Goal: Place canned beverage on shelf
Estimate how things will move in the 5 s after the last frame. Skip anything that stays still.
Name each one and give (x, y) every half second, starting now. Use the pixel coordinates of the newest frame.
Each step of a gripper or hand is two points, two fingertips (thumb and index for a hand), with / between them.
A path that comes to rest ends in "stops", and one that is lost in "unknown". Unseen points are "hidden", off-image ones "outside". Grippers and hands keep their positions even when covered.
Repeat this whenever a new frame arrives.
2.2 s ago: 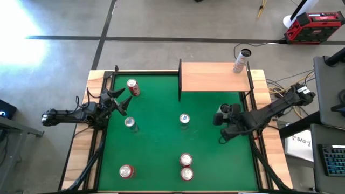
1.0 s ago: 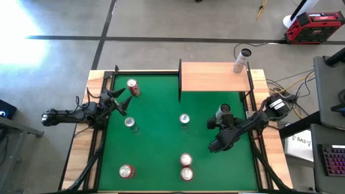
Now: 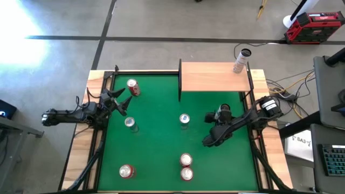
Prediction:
white slim can with black top: (222, 112) (220, 112) (224, 103) (230, 90) (237, 76) (243, 74) stops
robot's right gripper: (214, 112)/(226, 114) (216, 112)/(224, 114) (216, 106)/(225, 107) (222, 89)/(231, 90) (230, 77)/(240, 79) (238, 74)/(247, 77) stops

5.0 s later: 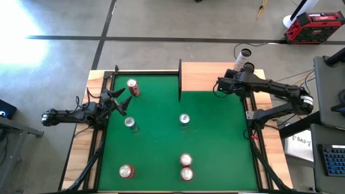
blue and silver slim can: (184, 121) (184, 121) (184, 121) (184, 121) (184, 121) (184, 121) (184, 121) (186, 120) (190, 120) (207, 105) (218, 83)
robot's right gripper: (237, 72)/(249, 77) (233, 85)/(246, 88) (221, 111)/(234, 112) (203, 126)/(216, 124) (187, 130)/(200, 126) (179, 127)/(191, 122) (177, 121)/(189, 118) (178, 120)/(187, 119) (186, 122)/(194, 121) (199, 105)/(208, 106) (212, 79)/(222, 80)

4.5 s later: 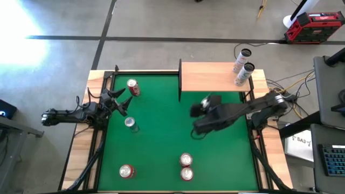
blue and silver slim can: (207, 105) (218, 83) (221, 70) (218, 66) stops
robot's right gripper: (199, 105)/(208, 106) (212, 79)/(222, 80) (215, 69)/(223, 72) (214, 64)/(223, 67) (213, 63)/(222, 66) (210, 67)/(223, 69) (211, 77)/(225, 78) (211, 78)/(224, 80) (208, 77)/(222, 80) (210, 72)/(223, 75) (211, 69)/(224, 72)

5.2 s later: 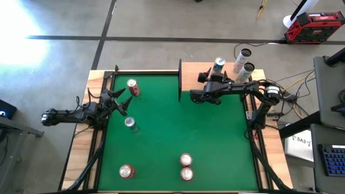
blue and silver slim can: (217, 68) (218, 68) (218, 67) (220, 66) (221, 64) (223, 63) (226, 61) stops
gloved human hand: outside outside (212, 193)/(214, 189) (217, 191)/(218, 186) (221, 190)/(221, 184) (226, 188)/(225, 181) (229, 185)/(228, 178) (229, 185)/(228, 178) (230, 184)/(229, 177) (229, 187)/(227, 180) (227, 189)/(225, 183)
robot's right gripper: (211, 68)/(224, 71) (211, 64)/(223, 68) (212, 64)/(223, 67) (213, 65)/(220, 67) (217, 62)/(225, 65) (221, 60)/(228, 63) (223, 59)/(230, 63) (223, 59)/(230, 63) (224, 59)/(231, 63) (223, 60)/(232, 64) (220, 61)/(231, 65)

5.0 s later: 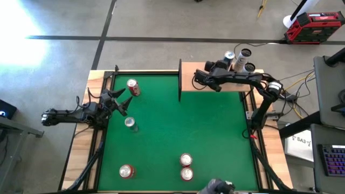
robot's right gripper: (220, 61)/(231, 65) (221, 66)/(231, 70) (217, 75)/(228, 79) (212, 100)/(224, 101) (209, 136)/(221, 136) (193, 155)/(204, 152) (183, 171)/(195, 166) (183, 166)/(196, 161) (180, 167)/(194, 161) (178, 164)/(192, 159) (175, 163)/(190, 159)

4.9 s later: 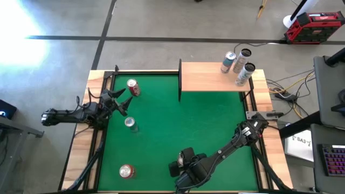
red soda can: (184, 159) (188, 153) (192, 147) (200, 136) (208, 124) (206, 115) stops
robot's right gripper: (175, 164)/(189, 159) (177, 161)/(189, 158) (186, 148)/(198, 148) (195, 127)/(206, 130) (205, 118)/(212, 127) (205, 108)/(212, 118) (202, 108)/(209, 117) (201, 107)/(210, 116) (198, 105)/(212, 109) (200, 113)/(213, 113) (199, 116)/(212, 114)

